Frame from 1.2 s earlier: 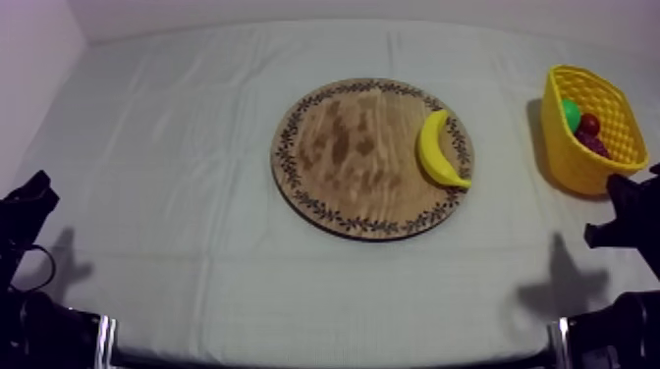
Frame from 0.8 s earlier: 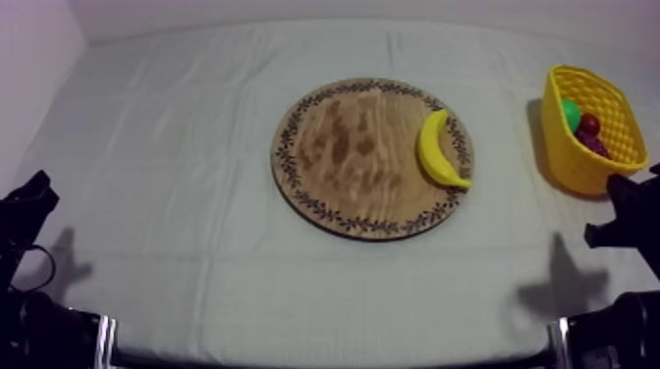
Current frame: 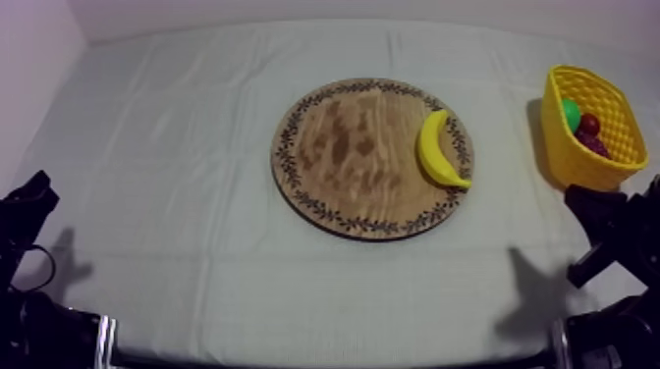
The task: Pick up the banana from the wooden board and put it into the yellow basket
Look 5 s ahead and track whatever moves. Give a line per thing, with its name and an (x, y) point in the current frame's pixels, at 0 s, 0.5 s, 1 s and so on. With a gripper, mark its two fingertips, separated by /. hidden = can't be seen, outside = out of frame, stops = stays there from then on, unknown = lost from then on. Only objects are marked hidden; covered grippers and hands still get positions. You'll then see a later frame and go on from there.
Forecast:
robot's right gripper: (573, 189)/(573, 189) (573, 166)/(573, 165) (557, 70)/(558, 69) outside outside (474, 23)/(536, 20) (450, 121)/(509, 107) (421, 150)/(477, 134) (404, 152)/(456, 138) (411, 149)/(443, 141) (422, 146)/(444, 140)

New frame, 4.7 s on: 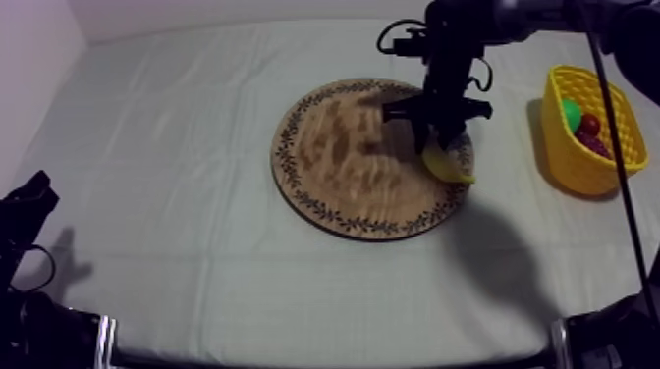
yellow banana: (437, 154) (449, 140) (484, 74) (510, 47) (569, 49) (646, 70) (651, 89) (617, 118) (593, 134) (583, 131) (580, 130)
robot's right gripper: (417, 147)/(440, 141) (425, 132)/(447, 126) (458, 60)/(483, 56) (488, 27)/(513, 24) (549, 30)/(572, 29) (627, 45)/(646, 47) (634, 62)/(653, 65) (603, 99)/(624, 101) (579, 111)/(621, 113) (591, 94)/(637, 100) (625, 107)/(658, 111)

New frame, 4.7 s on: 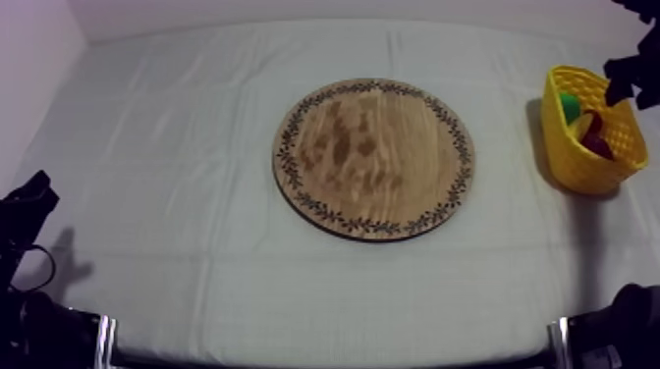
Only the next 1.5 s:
robot's right gripper: (607, 93)/(645, 99) (625, 124)/(653, 124) (622, 165)/(633, 164) (612, 193)/(613, 193)

